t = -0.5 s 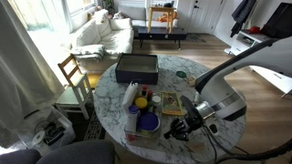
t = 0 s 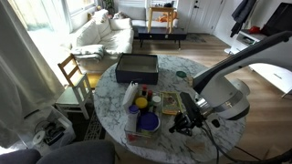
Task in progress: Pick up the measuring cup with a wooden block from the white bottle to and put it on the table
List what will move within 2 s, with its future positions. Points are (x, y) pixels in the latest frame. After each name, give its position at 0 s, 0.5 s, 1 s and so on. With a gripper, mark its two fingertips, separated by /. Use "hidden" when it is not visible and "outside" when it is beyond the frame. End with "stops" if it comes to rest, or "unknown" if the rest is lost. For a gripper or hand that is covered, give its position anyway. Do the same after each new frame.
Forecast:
gripper: (170, 133)/(170, 132) (176, 131)/(176, 130) (186, 133)/(182, 123) (203, 129)/(188, 113) (219, 124)/(198, 112)

